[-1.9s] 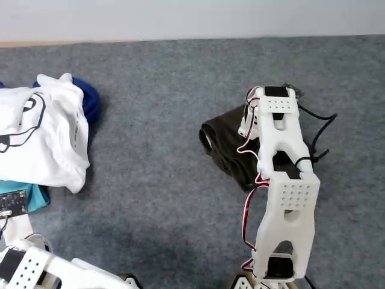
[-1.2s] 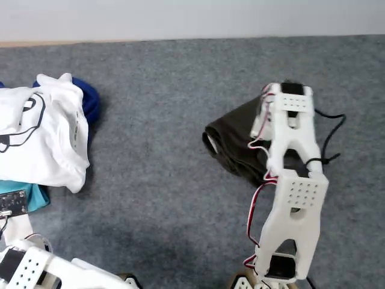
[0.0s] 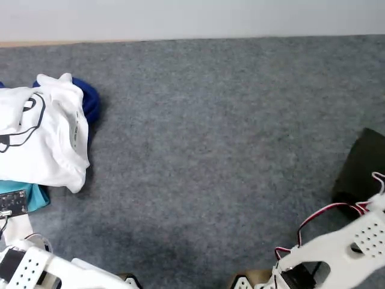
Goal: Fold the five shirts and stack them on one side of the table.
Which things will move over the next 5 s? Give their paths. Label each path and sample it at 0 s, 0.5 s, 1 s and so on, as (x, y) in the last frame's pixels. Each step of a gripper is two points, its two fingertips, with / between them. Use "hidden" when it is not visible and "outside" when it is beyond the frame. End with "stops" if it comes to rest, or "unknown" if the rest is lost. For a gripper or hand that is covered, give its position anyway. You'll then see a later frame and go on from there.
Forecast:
left gripper: (40, 256)/(35, 253) (40, 256)/(35, 253) (40, 256)/(35, 253) (40, 256)/(35, 253) (40, 256)/(35, 253) (40, 256)/(35, 253) (40, 255)/(35, 253) (45, 245)/(38, 242) (72, 207)/(55, 200) (88, 184)/(60, 166) (85, 176)/(62, 158)
right gripper: (384, 194)/(384, 198) (384, 196)/(384, 200) (384, 185)/(384, 188) (366, 187)/(372, 188) (354, 188)/(364, 188) (370, 189)/(376, 190) (363, 187)/(369, 188) (339, 181)/(345, 181) (312, 188)/(318, 187) stops

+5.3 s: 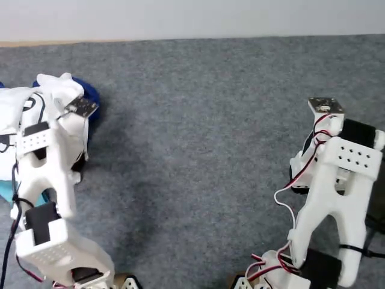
white printed shirt: (43, 131) (96, 126) (148, 121) (180, 120) (180, 130) (180, 135) stops
left gripper: (73, 164)/(64, 155) (118, 130)/(110, 123) (162, 96)/(156, 91) (194, 83)/(184, 77) (181, 99)/(161, 91) (142, 118)/(122, 109) (96, 129)/(77, 125) (87, 131)/(68, 126) (88, 135)/(69, 131) (88, 135)/(69, 131) (109, 149)/(89, 138)
right gripper: (312, 188)/(318, 187) (312, 188)/(318, 187) (312, 188)/(318, 187) (312, 188)/(318, 187) (311, 188)/(318, 187) (282, 182)/(290, 176) (244, 166)/(256, 154) (232, 158)/(244, 144) (226, 151)/(238, 137) (227, 142)/(233, 135) (246, 134)/(250, 130)

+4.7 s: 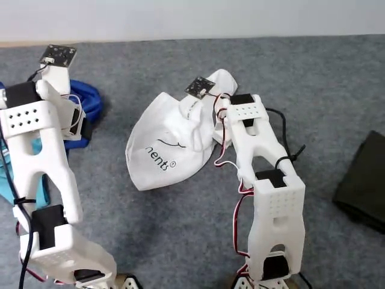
white printed shirt: (180, 134) (184, 134) (192, 133) (195, 130) (196, 126) stops
left gripper: (88, 135)/(69, 131) (123, 158)/(102, 142) (152, 182)/(140, 158) (156, 175)/(147, 157) (142, 141)/(135, 136) (122, 121)/(109, 118) (102, 101)/(83, 101) (125, 113)/(106, 105) (143, 126)/(126, 111) (140, 129)/(125, 114) (138, 133)/(123, 117)
right gripper: (227, 139)/(232, 135) (258, 130)/(263, 126) (282, 134)/(287, 130) (287, 136)/(292, 132) stops

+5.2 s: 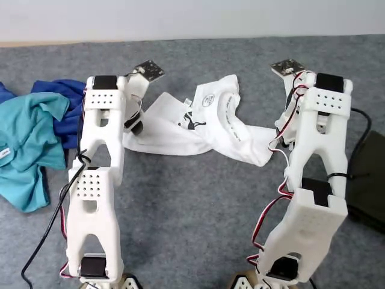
white printed shirt: (197, 126) (199, 124) (199, 124) (199, 124) (201, 123) (199, 114) (199, 99) (189, 92) (182, 95) (192, 120) (197, 176)
left gripper: (137, 134)/(122, 119) (122, 107)/(109, 98) (136, 121)/(122, 108) (150, 135)/(134, 119) (144, 129)/(139, 123) (132, 101)/(127, 96) (120, 66)/(114, 63) (103, 44)/(96, 40) (80, 35)/(71, 31) (42, 44)/(28, 34) (7, 131)/(4, 118)
right gripper: (287, 139)/(292, 135) (292, 127)/(297, 123) (293, 126)/(298, 122) (294, 125)/(298, 121) (294, 125)/(298, 121) (298, 116)/(303, 112) (308, 103)/(314, 99) (321, 94)/(329, 89) (334, 81)/(345, 75) (369, 88)/(378, 81) (383, 152)/(384, 146)

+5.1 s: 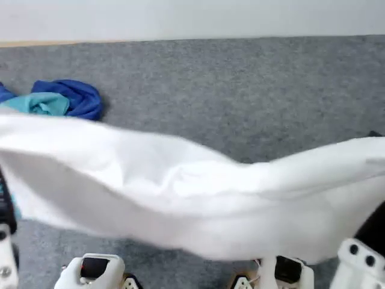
white printed shirt: (197, 188) (206, 191) (215, 195) (223, 188) (221, 161) (221, 157) (220, 146) (218, 136) (217, 123) (217, 121) (221, 138)
left gripper: (0, 152)/(0, 138) (19, 153)/(11, 140) (37, 154)/(23, 141) (45, 151)/(29, 137) (81, 128)/(72, 119) (107, 117)/(99, 109) (116, 95)/(109, 88) (126, 73)/(119, 68) (136, 54)/(130, 49) (139, 52)/(133, 48) (134, 86)/(129, 82)
right gripper: (384, 167)/(384, 161) (384, 170)/(384, 164) (384, 172)/(384, 166) (384, 144)/(384, 138) (353, 96)/(374, 81) (291, 91)/(302, 78) (292, 76)/(302, 65) (294, 60)/(302, 52) (300, 46)/(307, 39) (303, 43)/(311, 37) (303, 77)/(309, 71)

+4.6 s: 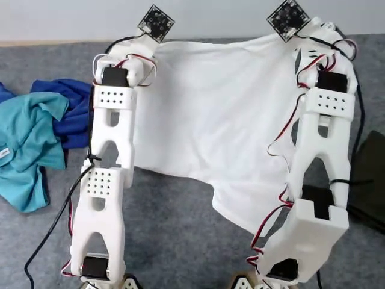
white printed shirt: (217, 122) (221, 142) (221, 151) (220, 156) (219, 157) (219, 157) (219, 157) (219, 157) (219, 157) (218, 158) (216, 159)
left gripper: (139, 53)/(134, 49) (132, 95)/(128, 90) (125, 121)/(121, 116) (124, 143)/(120, 137) (128, 154)/(120, 142) (117, 140)/(105, 123) (105, 136)/(94, 119) (123, 138)/(111, 121) (143, 164)/(134, 148) (133, 162)/(126, 150) (124, 161)/(119, 151)
right gripper: (303, 43)/(311, 37) (303, 85)/(309, 79) (303, 110)/(309, 104) (299, 144)/(305, 138) (293, 172)/(304, 161) (291, 182)/(306, 169) (288, 178)/(304, 165) (274, 155)/(290, 144) (297, 167)/(313, 159) (306, 171)/(321, 164) (315, 174)/(330, 169)

